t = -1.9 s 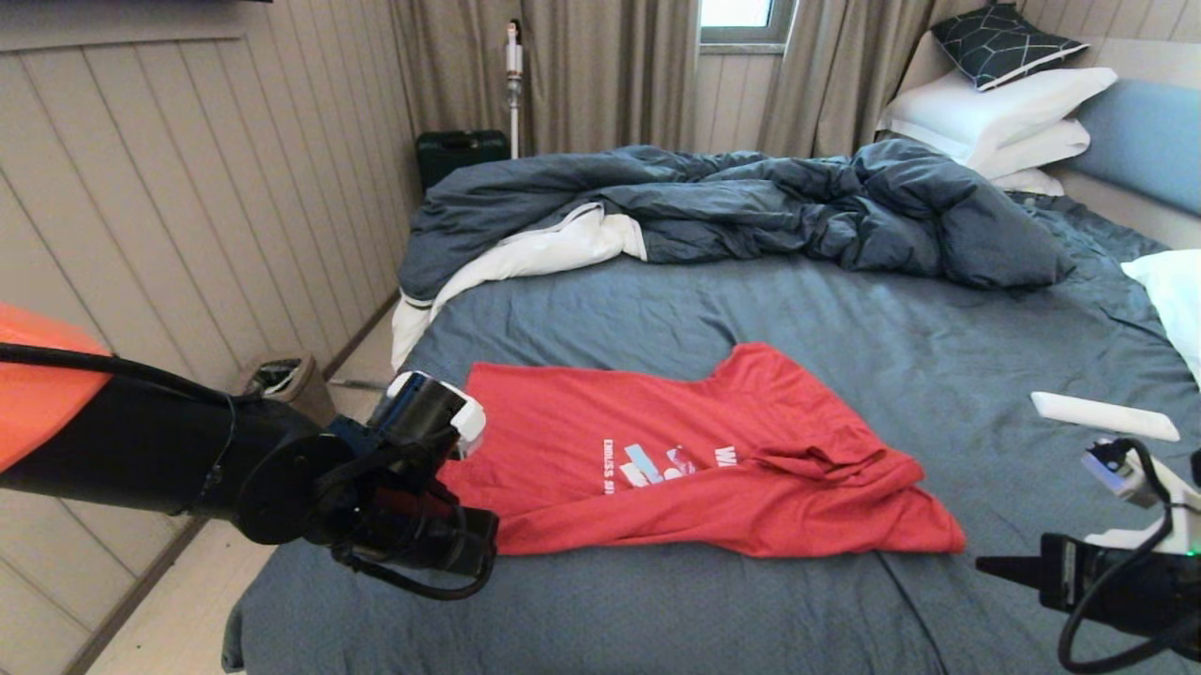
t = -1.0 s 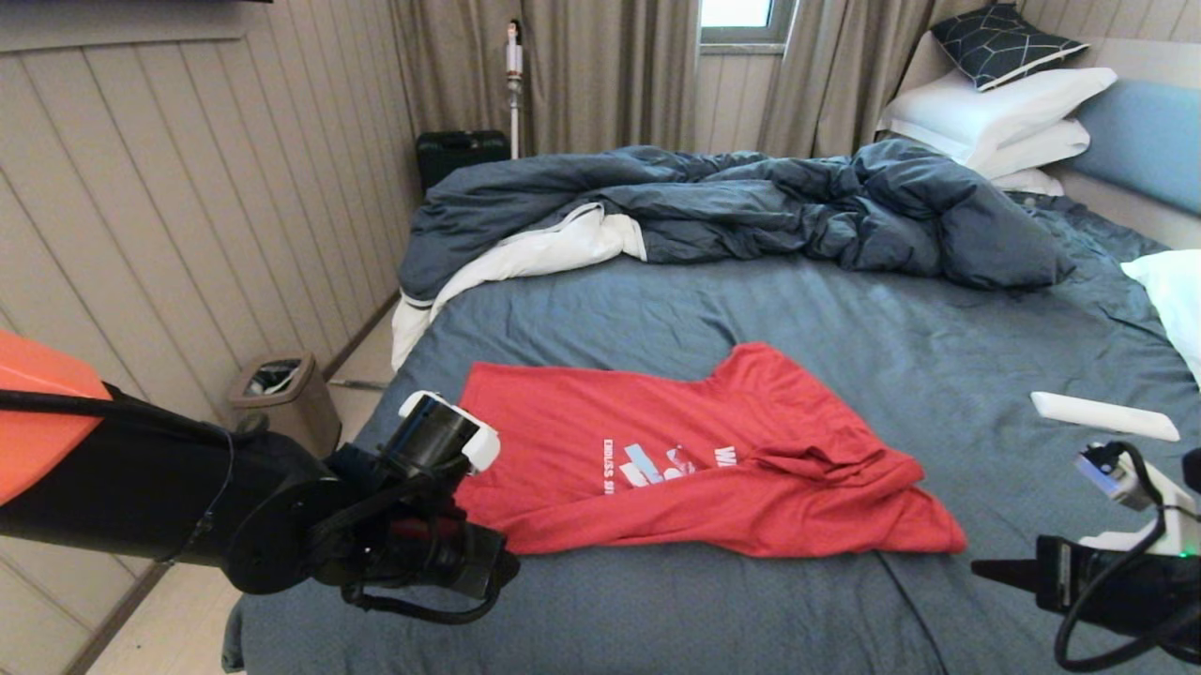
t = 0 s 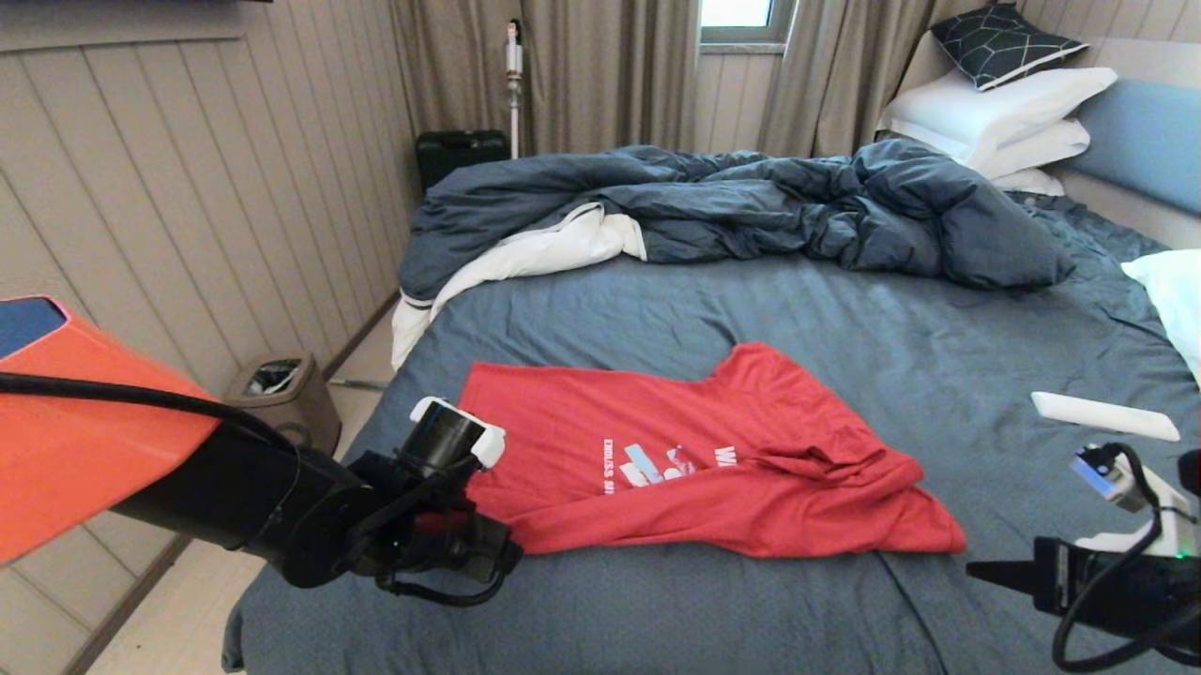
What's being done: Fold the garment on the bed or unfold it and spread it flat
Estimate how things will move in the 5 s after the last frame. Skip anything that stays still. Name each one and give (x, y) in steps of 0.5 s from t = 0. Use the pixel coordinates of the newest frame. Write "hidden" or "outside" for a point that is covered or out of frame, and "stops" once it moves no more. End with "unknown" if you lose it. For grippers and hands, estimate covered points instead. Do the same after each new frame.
robot's left gripper: (467, 542) (471, 536) (455, 530) (470, 474) (462, 446) (480, 436) (477, 432) (421, 435) (322, 490) (326, 473) (373, 444)
robot's right gripper: (995, 574) (994, 575) (991, 576) (988, 577) (987, 577) (984, 572) (983, 573) (996, 550) (1008, 484) (1007, 462) (981, 461)

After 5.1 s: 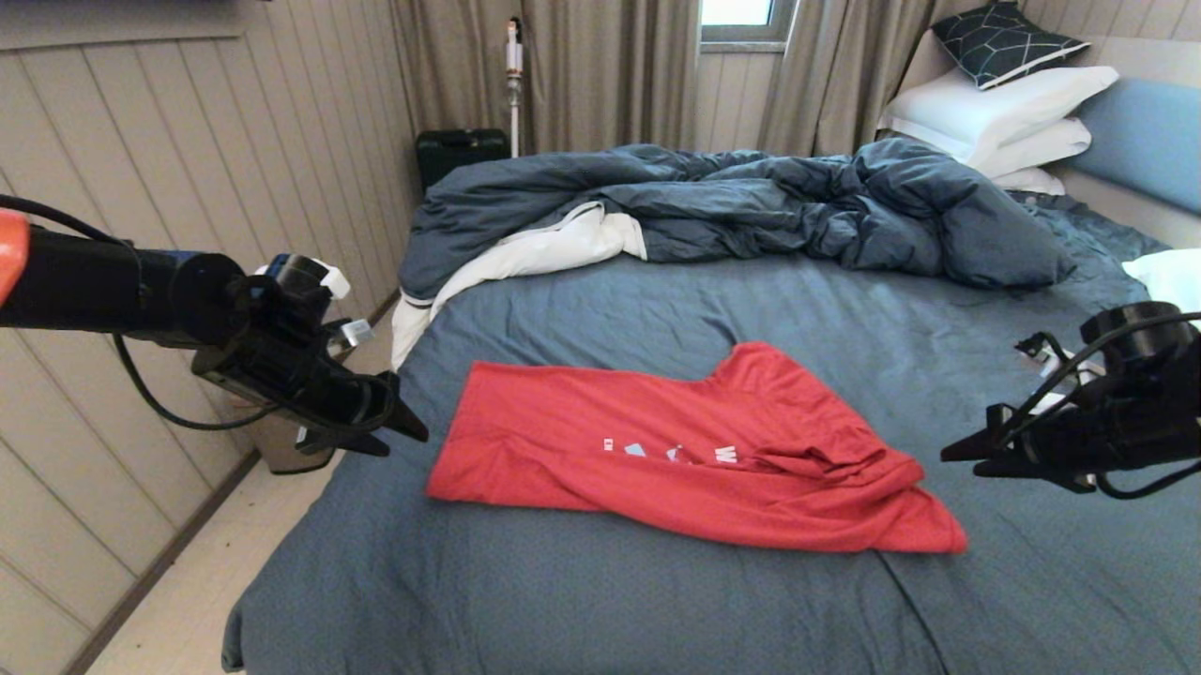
robot's left gripper: (387, 447) (427, 466) (444, 465) (444, 465) (443, 465) (444, 466) (454, 465) (458, 466) (453, 470) (450, 476) (435, 484)
robot's right gripper: (975, 462) (958, 476) (955, 481) (939, 478) (901, 482) (893, 486) (881, 489) (884, 485) (886, 488) (888, 491) (907, 503)

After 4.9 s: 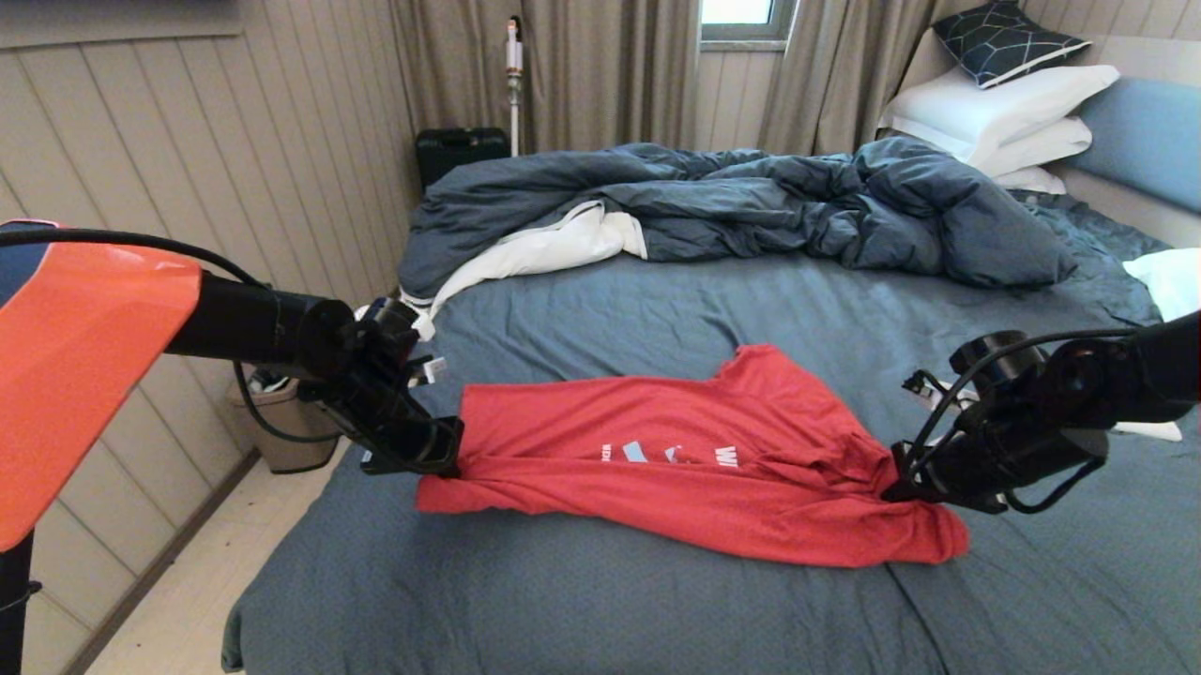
red T-shirt: (692, 463) (698, 485) (703, 506) (705, 522) (704, 530) (702, 541) stops
robot's left gripper: (437, 480) (419, 502) (398, 515) (389, 528) (398, 540) (398, 532) (400, 463) (407, 429) (417, 436) (423, 435) (433, 446)
robot's right gripper: (902, 498) (935, 521) (961, 535) (968, 547) (957, 557) (958, 554) (970, 501) (957, 452) (935, 442) (899, 426) (893, 424)

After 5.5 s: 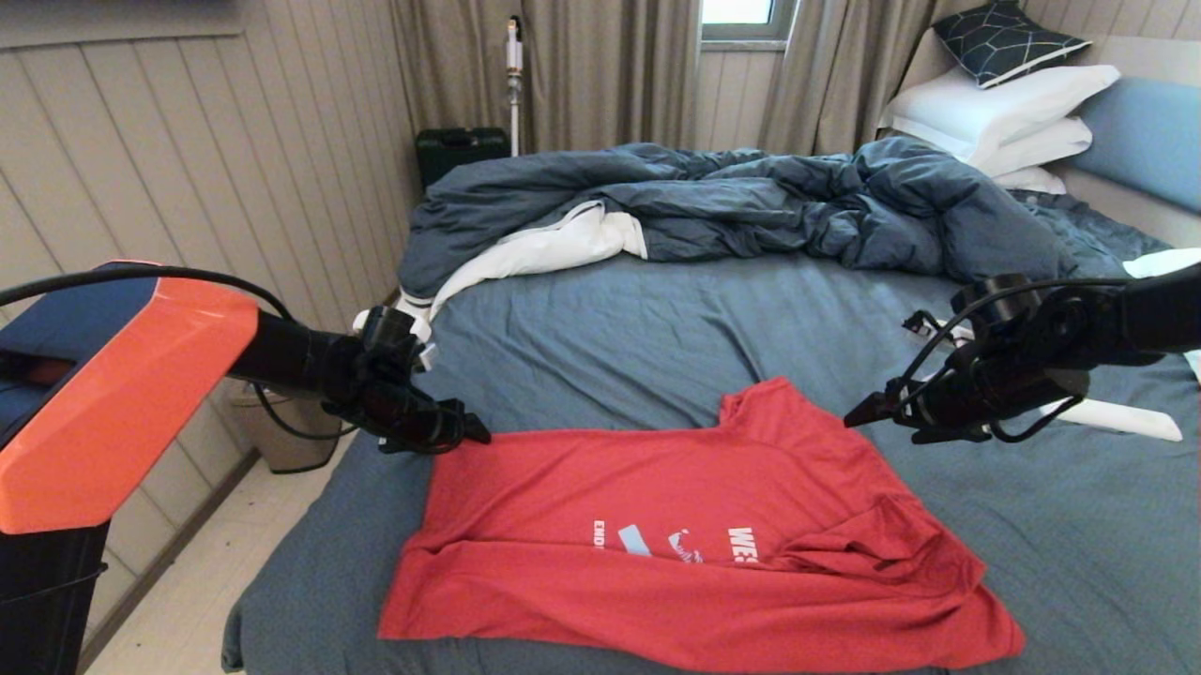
red T-shirt: (702, 542) (702, 542) (702, 542) (702, 542) (702, 542) (702, 542) (700, 539) (700, 545) (701, 560) (706, 569) (709, 574)
robot's left gripper: (448, 449) (455, 453) (455, 455) (455, 453) (455, 451) (455, 450) (448, 433) (430, 445) (408, 482) (398, 522) (394, 555)
robot's right gripper: (894, 427) (895, 427) (890, 424) (860, 418) (838, 425) (838, 426) (850, 415) (877, 419) (916, 461) (940, 491) (938, 515)

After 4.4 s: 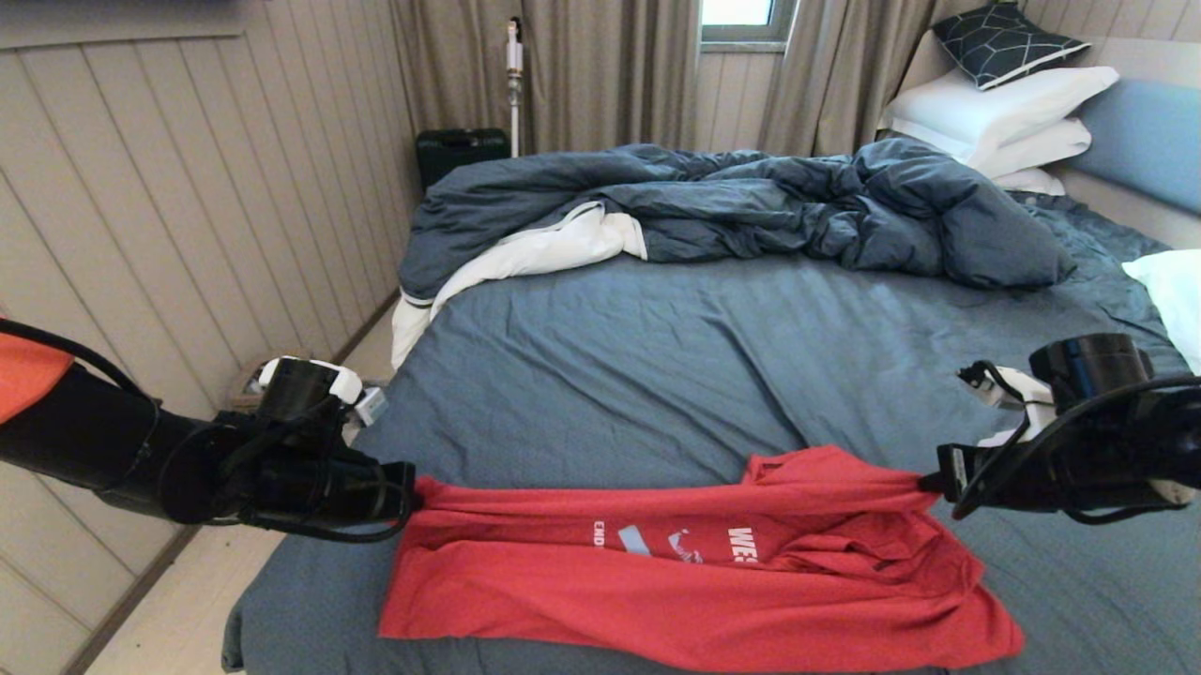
robot's left gripper: (400, 513) (395, 550) (393, 567) (396, 505) (381, 475) (350, 492) (343, 493) (345, 497) (345, 493) (324, 472) (305, 465)
robot's right gripper: (939, 485) (937, 511) (936, 520) (942, 470) (897, 445) (865, 452) (858, 454) (852, 450) (861, 453) (892, 433) (935, 422)

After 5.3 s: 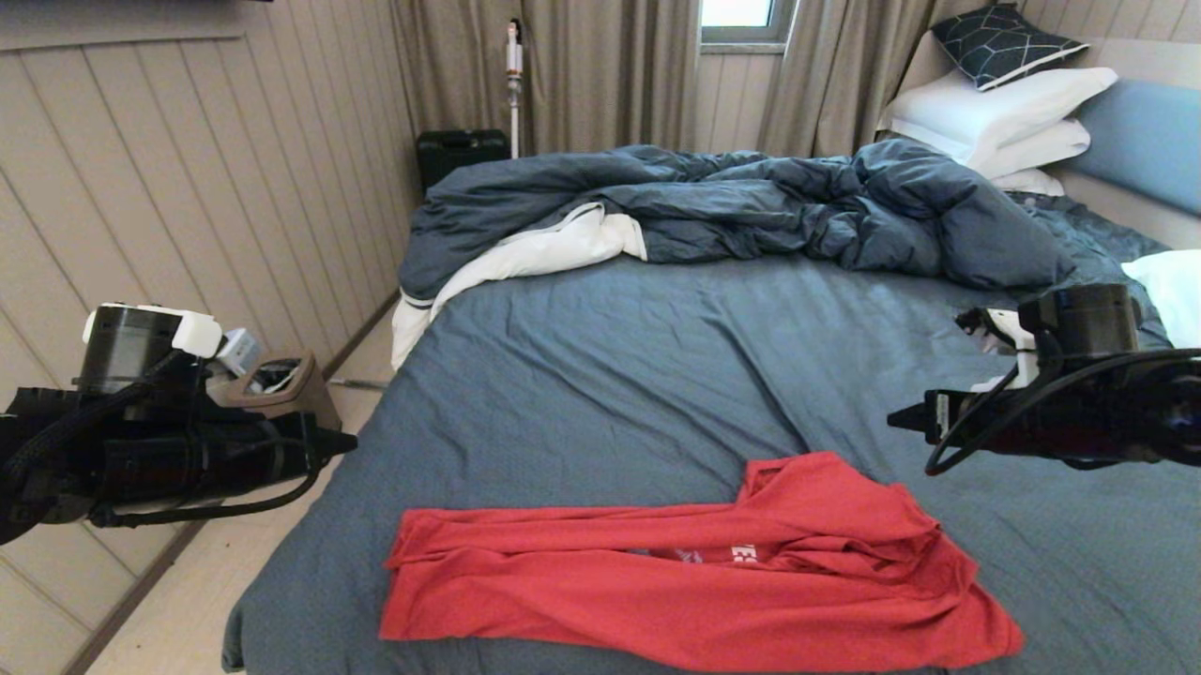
robot's left gripper: (306, 465) (306, 472) (308, 479) (310, 485) (313, 489) (318, 494) (322, 497) stops
robot's right gripper: (936, 422) (894, 415) (854, 444) (856, 464) (846, 469) (842, 451) (868, 466) (927, 523) (962, 594) (964, 603) (980, 552)

